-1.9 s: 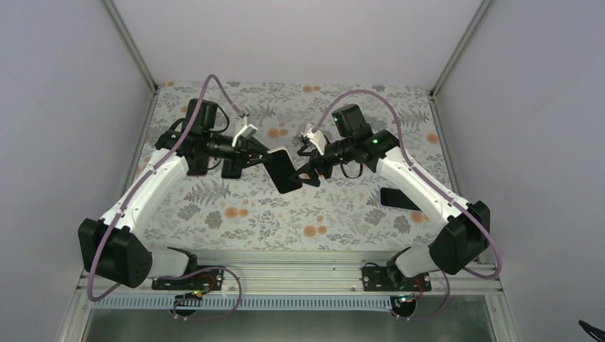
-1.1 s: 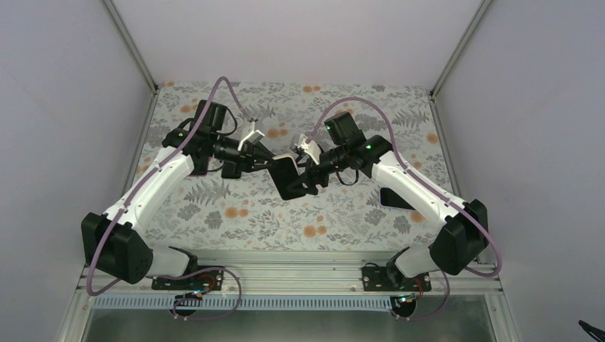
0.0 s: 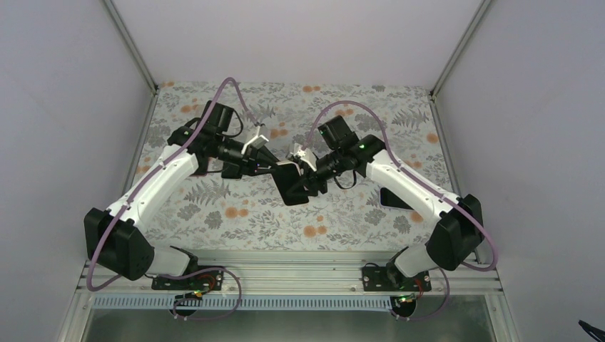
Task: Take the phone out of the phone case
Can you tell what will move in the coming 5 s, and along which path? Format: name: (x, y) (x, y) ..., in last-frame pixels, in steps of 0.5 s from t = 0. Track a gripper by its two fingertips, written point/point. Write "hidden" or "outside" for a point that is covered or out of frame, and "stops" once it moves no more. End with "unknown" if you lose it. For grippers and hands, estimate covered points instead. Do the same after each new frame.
robot's left gripper: (282, 166)/(281, 169) (284, 170)/(284, 173) (284, 169)/(284, 174) (285, 158)/(282, 179) (276, 146)/(275, 174) (269, 146)/(269, 175) (267, 151)/(267, 177) (269, 156)/(268, 170) (271, 157)/(270, 166) stops
robot's right gripper: (288, 194)/(288, 183) (286, 187)/(286, 181) (286, 185)/(286, 183) (287, 186)/(287, 184) (287, 183)/(287, 181) (285, 179)/(285, 177) stops

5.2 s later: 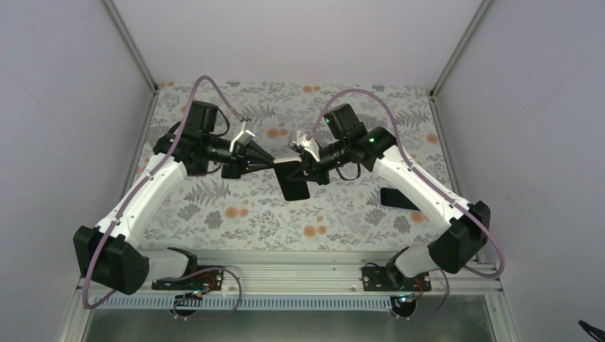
black phone in a pale pink case: (292, 179) (292, 180) (293, 179) (294, 178) (293, 174) (295, 175) (301, 166) (305, 135) (306, 123) stops
robot's left gripper: (273, 160)/(273, 163) (274, 160)/(273, 163) (275, 160)/(274, 162) (275, 158)/(274, 161) (275, 154)/(274, 157) (262, 134)/(262, 135) (260, 125)/(261, 131) (269, 129)/(270, 148) (278, 137)/(277, 154) (283, 137)/(281, 149) (285, 138)/(284, 149)
robot's right gripper: (287, 178)/(287, 176) (288, 179)/(288, 176) (289, 178)/(289, 176) (289, 176)/(289, 174) (289, 173)/(289, 171) (293, 181)/(293, 178) (298, 164)/(297, 161) (301, 129)/(301, 127) (306, 113)/(306, 111) stops

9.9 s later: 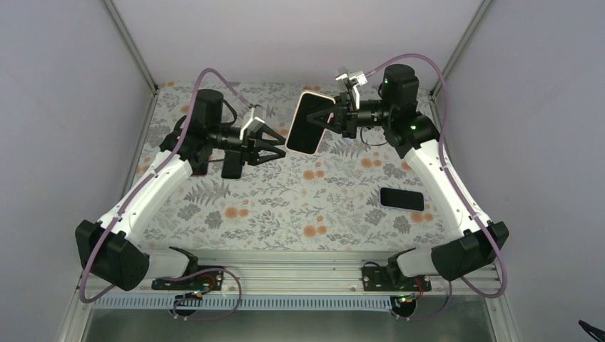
robot's left gripper: (285, 142)/(285, 154) (287, 141)/(287, 151) (288, 144)/(288, 146) (288, 139)/(288, 145) (286, 143)/(285, 158) (289, 140)/(288, 148) (289, 145)/(288, 147) (288, 147)/(288, 150) (288, 149)/(288, 152) (284, 129)/(285, 135) (278, 129)/(277, 151)
robot's right gripper: (308, 117)/(308, 115) (308, 116)/(308, 115) (308, 115)/(308, 113) (307, 129)/(306, 127) (309, 114)/(309, 112) (308, 115)/(308, 113) (309, 117)/(308, 115) (308, 119)/(308, 118) (307, 121)/(306, 120) (301, 147)/(300, 146) (300, 121)/(300, 120)

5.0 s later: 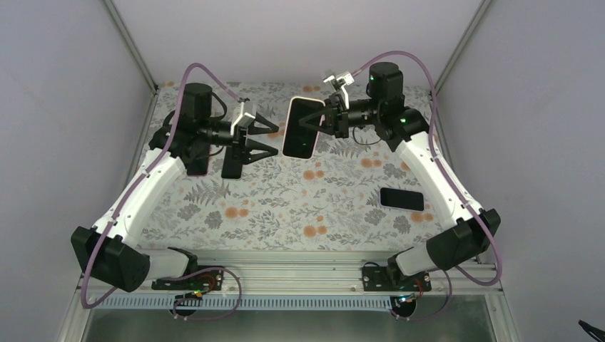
black phone in a pale pink case: (303, 128) (298, 130) (295, 131) (287, 122) (290, 120) (293, 118) (296, 115) (298, 115) (299, 116) (298, 121) (299, 123)
robot's left gripper: (278, 129)/(277, 151) (287, 133)/(287, 141) (286, 136)/(286, 138) (279, 127)/(279, 129) (278, 124)/(278, 131) (273, 134)/(274, 142) (280, 143)/(280, 149) (282, 143)/(282, 146) (283, 143)/(283, 146) (286, 149)/(285, 156) (288, 151)/(286, 158)
robot's right gripper: (300, 121)/(300, 120) (293, 124)/(293, 122) (291, 126)/(291, 118) (288, 125)/(289, 119) (282, 127)/(282, 126) (290, 119)/(290, 118) (291, 119)/(291, 118) (293, 119)/(293, 118) (294, 122)/(294, 121) (294, 125)/(294, 124) (294, 128)/(293, 127)

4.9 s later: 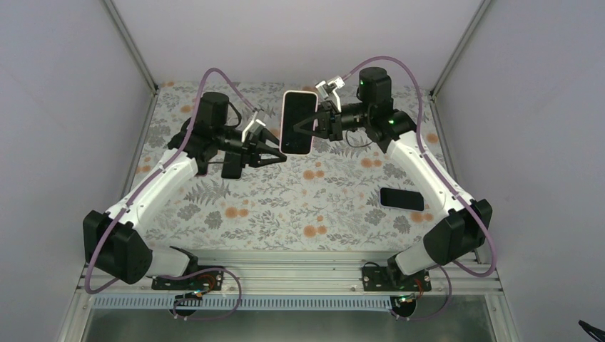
black phone in a pale pink case: (299, 123) (299, 124) (299, 126) (297, 128) (295, 128) (294, 128) (292, 129) (290, 129) (296, 123) (302, 115) (308, 108)
robot's left gripper: (288, 150)/(286, 158) (287, 155)/(286, 158) (288, 157)/(287, 161) (286, 157)/(285, 161) (283, 157)/(282, 162) (283, 150)/(282, 161) (281, 154)/(279, 164) (280, 152)/(278, 163) (277, 148)/(276, 160) (274, 143)/(274, 153) (266, 122)/(269, 136)
robot's right gripper: (294, 128)/(294, 127) (293, 130)/(293, 129) (294, 133)/(293, 132) (292, 134)/(291, 133) (289, 135)/(289, 134) (288, 135)/(287, 134) (286, 137)/(285, 136) (285, 136)/(284, 135) (283, 135)/(282, 134) (283, 129)/(282, 128) (304, 114)/(303, 113)

